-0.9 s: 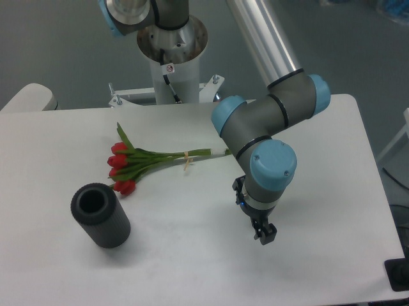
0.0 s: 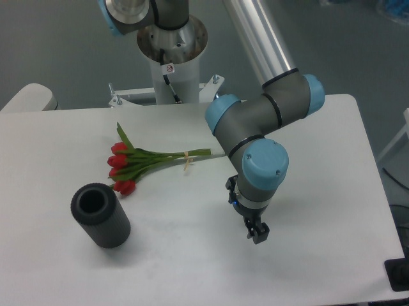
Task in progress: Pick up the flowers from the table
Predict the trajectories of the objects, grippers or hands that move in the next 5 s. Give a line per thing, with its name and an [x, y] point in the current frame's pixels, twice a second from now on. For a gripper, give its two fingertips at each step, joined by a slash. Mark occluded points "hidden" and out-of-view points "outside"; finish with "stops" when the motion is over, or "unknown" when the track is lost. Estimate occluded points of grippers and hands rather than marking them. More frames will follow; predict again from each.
bouquet of red tulips: [155, 160] [155, 160] [155, 160] [155, 160] [155, 160] [155, 160] [157, 161] [173, 162] [192, 170] [209, 186] [224, 213]
gripper: [251, 235]/[235, 203] [236, 212]/[220, 182] [199, 192]/[188, 163] [178, 177]/[170, 148] [168, 170]/[158, 142] [162, 168]/[154, 148] [160, 167]/[157, 157] [178, 162]/[177, 158] [196, 167]/[194, 162] [212, 185]/[210, 180] [229, 213]/[227, 210]

